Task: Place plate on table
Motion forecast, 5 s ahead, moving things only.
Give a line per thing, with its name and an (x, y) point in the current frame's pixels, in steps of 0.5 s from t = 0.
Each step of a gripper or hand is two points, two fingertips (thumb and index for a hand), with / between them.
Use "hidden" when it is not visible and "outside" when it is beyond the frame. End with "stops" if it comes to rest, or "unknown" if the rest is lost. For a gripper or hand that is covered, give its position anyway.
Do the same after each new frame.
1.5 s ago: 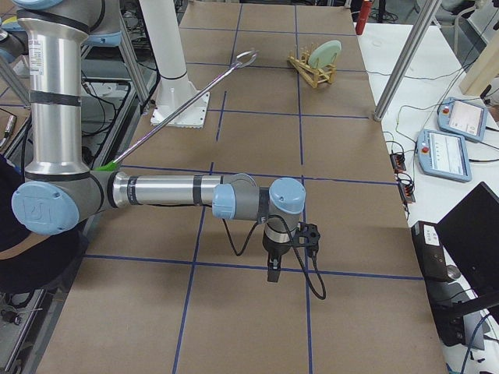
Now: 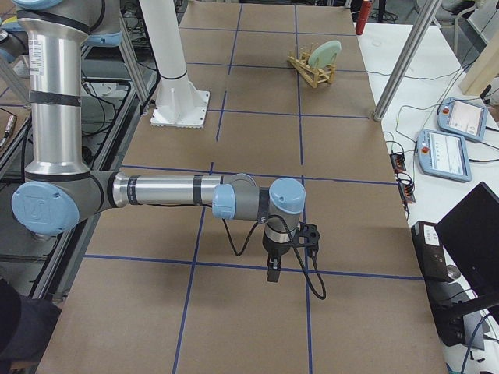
pale green plate: (324, 55) (324, 55) (324, 55) (324, 55) (324, 55) (324, 54) (324, 54) (323, 53) (321, 53) (320, 50) (320, 39)
right gripper: outside outside (321, 34)/(331, 28) (322, 38)/(331, 32) (322, 44)/(331, 38) (324, 46)/(331, 42) (326, 45)/(329, 43) (326, 44)/(328, 43) (325, 43)/(327, 41) (324, 39)/(327, 37) (325, 26)/(327, 24)

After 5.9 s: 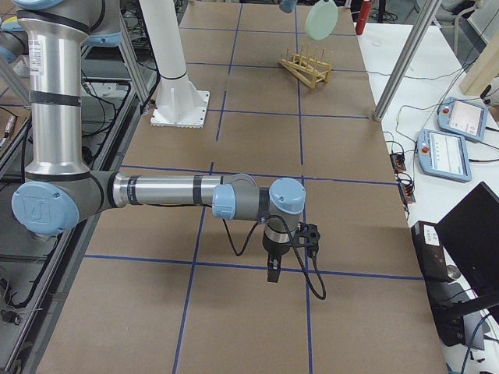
pale green plate: (321, 19) (308, 19) (294, 28) (277, 55) (274, 70) (272, 81) (273, 84) stops
long metal reacher tool: hidden hidden hidden hidden hidden hidden hidden hidden hidden (28, 290) (54, 253)
right gripper: (326, 2)/(327, 1) outside (299, 19)/(297, 16) (277, 58)/(277, 55) (269, 77)/(268, 75) (263, 90)/(260, 89) (262, 94)/(258, 94) (270, 84)/(266, 82) (292, 57)/(290, 55) (304, 43)/(302, 40) outside

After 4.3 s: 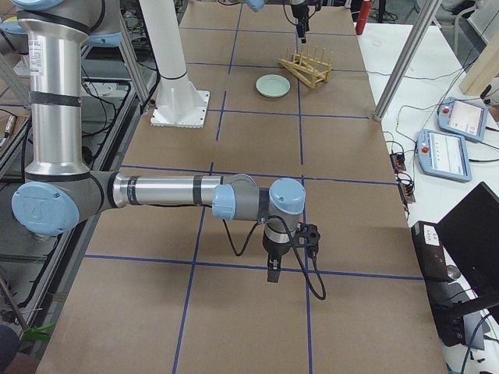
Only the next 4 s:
long metal reacher tool: (16, 308) (42, 270) (66, 235) hidden hidden hidden (117, 121) stops
white chair: hidden hidden hidden hidden (27, 316) (35, 272) (42, 228) (49, 231) (56, 236)
hand on the left: outside outside outside outside outside outside (16, 183)/(15, 192) (19, 204)/(17, 213) (23, 227)/(20, 235)

